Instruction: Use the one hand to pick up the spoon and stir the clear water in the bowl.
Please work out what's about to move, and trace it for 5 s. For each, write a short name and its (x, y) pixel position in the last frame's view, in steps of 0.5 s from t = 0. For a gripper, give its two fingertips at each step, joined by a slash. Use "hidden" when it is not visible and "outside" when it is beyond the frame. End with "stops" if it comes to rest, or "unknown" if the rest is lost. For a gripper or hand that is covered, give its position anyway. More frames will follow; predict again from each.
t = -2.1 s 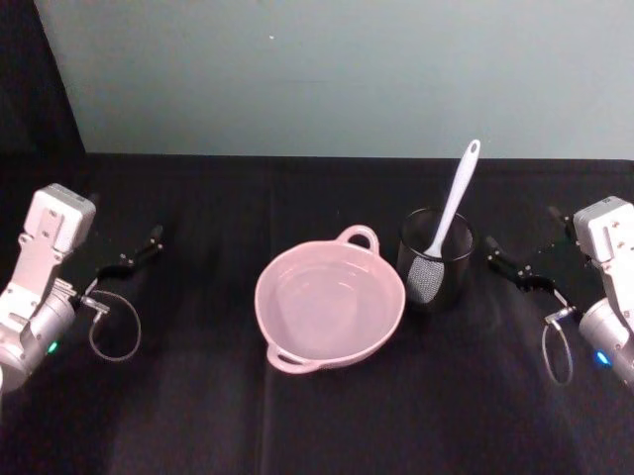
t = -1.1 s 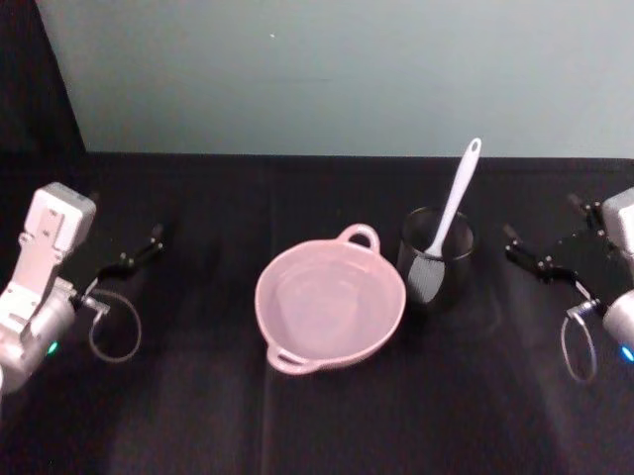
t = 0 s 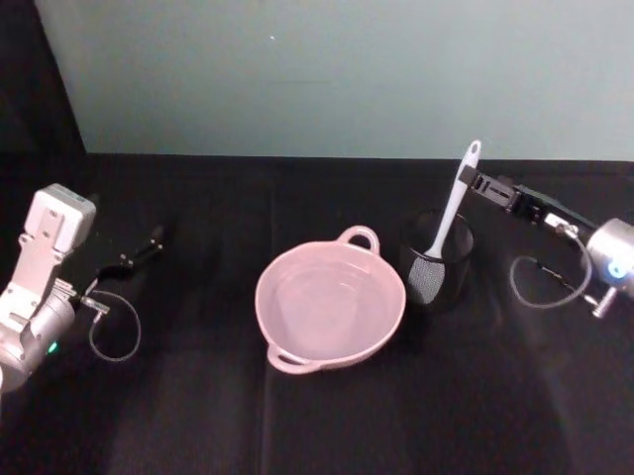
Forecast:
white spatula: (444, 227) (444, 227) (444, 227) (444, 227) (442, 226) (462, 198) (458, 115) (368, 186) (335, 232) (317, 253) (317, 237)
robot's right gripper: (461, 174)/(494, 181) (438, 168)/(470, 174) (440, 167)/(469, 173) (448, 169)/(463, 171) (456, 171)/(460, 172) (469, 143)/(475, 142) (468, 55)/(474, 51) (358, 142)/(363, 136) (341, 208)/(346, 201) (307, 217)/(312, 211) (323, 176)/(328, 171)

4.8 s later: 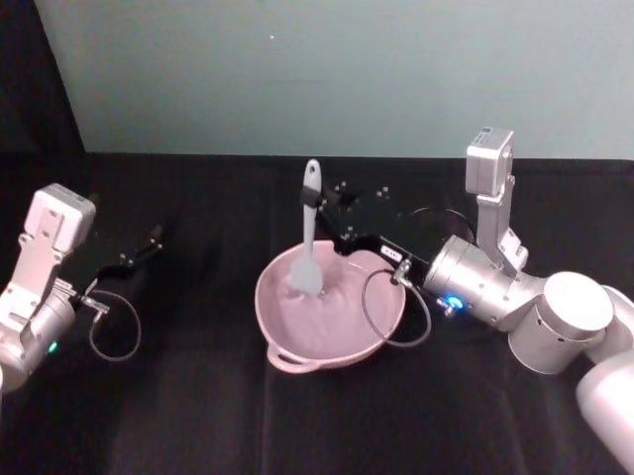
white spatula: (309, 231) (330, 248) (325, 255) (317, 239) (369, 237) (337, 266) (351, 231) (351, 248) (322, 256) (332, 227) (341, 240)
robot's right gripper: (305, 192)/(310, 187) (350, 183)/(356, 177) (312, 227)/(317, 221) (314, 190)/(320, 184) (365, 202)/(371, 196) (314, 232)/(320, 226) (325, 179)/(332, 174) (354, 209)/(360, 204) (301, 219)/(306, 213) (320, 175)/(326, 170) (341, 201)/(347, 195)

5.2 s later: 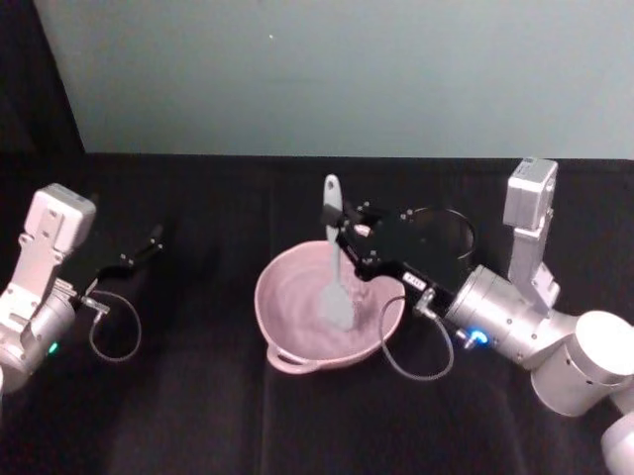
white spatula: (335, 257) (298, 235) (344, 232) (336, 252) (319, 240) (332, 237) (328, 252) (320, 238) (339, 220) (326, 227) (326, 228)
robot's right gripper: (325, 212)/(330, 207) (290, 190)/(296, 185) (343, 170)/(349, 165) (332, 221)/(337, 215) (294, 204)/(300, 198) (342, 177)/(348, 172) (310, 233)/(315, 226) (305, 191)/(311, 185) (350, 193)/(356, 187) (311, 223)/(316, 217) (319, 185)/(325, 180)

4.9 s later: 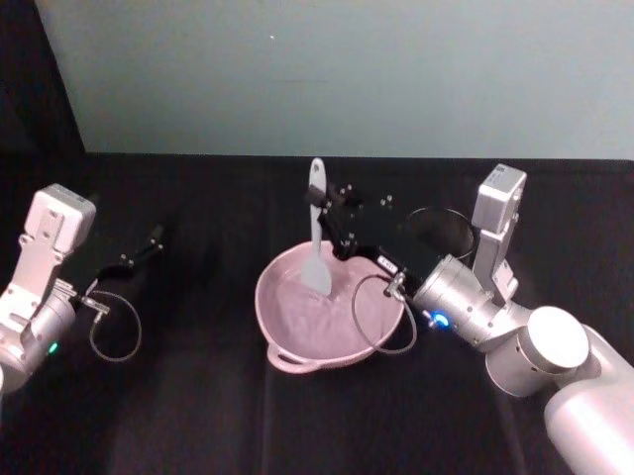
white spatula: (316, 232) (338, 241) (317, 260) (300, 243) (300, 246) (299, 250) (336, 227) (355, 241) (311, 246) (350, 211) (388, 182)
robot's right gripper: (310, 192)/(316, 186) (345, 194)/(351, 188) (298, 236)/(303, 229) (318, 177)/(324, 172) (351, 197)/(357, 192) (293, 215)/(299, 210) (330, 171)/(337, 167) (349, 198)/(355, 193) (305, 204)/(311, 199) (346, 164)/(353, 160) (396, 121)/(402, 118)

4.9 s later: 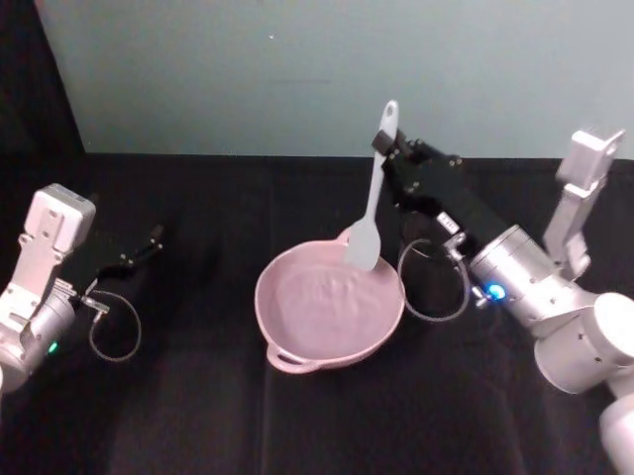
white spatula: (374, 192) (440, 144) (467, 151) (453, 184) (449, 207) (446, 216) stops
robot's right gripper: (379, 137)/(386, 134) (464, 78)/(469, 78) (487, 91)/(492, 91) (468, 129)/(473, 129) (465, 153)/(469, 154) (464, 157)/(469, 158) (456, 152)/(474, 156) (447, 167)/(486, 164) (471, 177)/(523, 158) (560, 196)/(622, 181) (560, 197)/(621, 182)

